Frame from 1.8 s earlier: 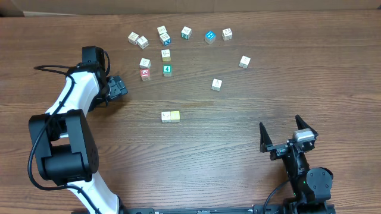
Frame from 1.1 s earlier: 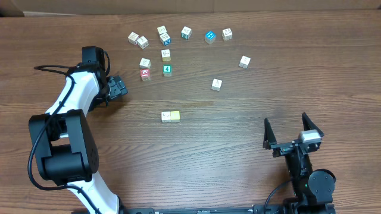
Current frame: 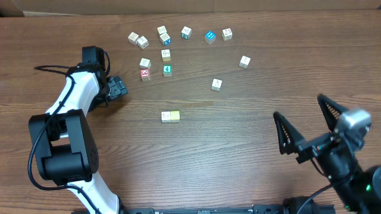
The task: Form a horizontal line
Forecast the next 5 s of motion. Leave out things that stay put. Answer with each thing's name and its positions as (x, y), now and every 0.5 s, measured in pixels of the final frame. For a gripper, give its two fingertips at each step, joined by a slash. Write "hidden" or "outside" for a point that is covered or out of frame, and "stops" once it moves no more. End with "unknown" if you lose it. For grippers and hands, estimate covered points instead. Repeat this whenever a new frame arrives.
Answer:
robot's right gripper: (277, 111)/(316, 94) (265, 70)/(298, 53) outside outside outside (179, 9)/outside (161, 23)/(183, 11) (158, 29)/(174, 21) (157, 38)/(172, 30) (159, 42)/(171, 35) (163, 39)/(167, 37)

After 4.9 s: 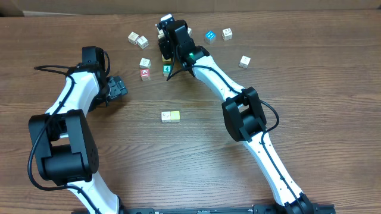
wooden block with blue X: (164, 37) (163, 28) (172, 18) (201, 30) (213, 76) (204, 93) (202, 102) (204, 104) hidden hidden hidden
robot's right gripper: (163, 39)/(167, 37) (163, 38)/(167, 36) (169, 18)/(176, 15) (205, 33)/(212, 32) (210, 76)/(217, 76) (203, 92)/(209, 92) (201, 98)/(207, 99) (202, 101)/(210, 102) (203, 104)/(213, 105) (200, 99)/(215, 101) (199, 96)/(213, 96)

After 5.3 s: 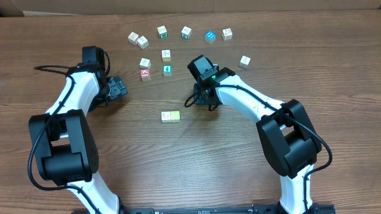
robot's right gripper: (201, 97)/(212, 97) (199, 97)/(213, 96) (201, 95)/(210, 95) (202, 99)/(211, 99) (199, 96)/(211, 96) (204, 97)/(209, 97) (201, 105)/(206, 105) (198, 111)/(203, 110) (198, 112)/(205, 111) (198, 112)/(206, 112) (190, 112)/(215, 111)

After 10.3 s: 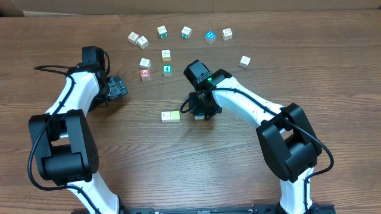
wooden block with blue X: (199, 114) (196, 114) (193, 115) (192, 115) stops
robot's right gripper: (196, 111)/(203, 111) (193, 111)/(200, 111) (191, 112)/(197, 112) (188, 114)/(194, 114) (186, 113)/(195, 113) (184, 108)/(196, 108) (192, 104)/(205, 104) (208, 108)/(214, 108) (211, 109)/(211, 109) (210, 112)/(210, 112) (206, 114)/(206, 114)

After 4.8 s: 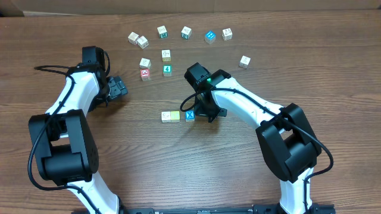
robot's right gripper: (209, 113)/(209, 113) (205, 115)/(205, 115) (202, 116)/(202, 116) (198, 117)/(198, 117) (195, 117)/(195, 117) (193, 115)/(193, 116) (192, 115)/(192, 115) (191, 115)/(192, 116) (191, 115)/(192, 115) (191, 115)/(192, 115) (202, 117)/(202, 117)

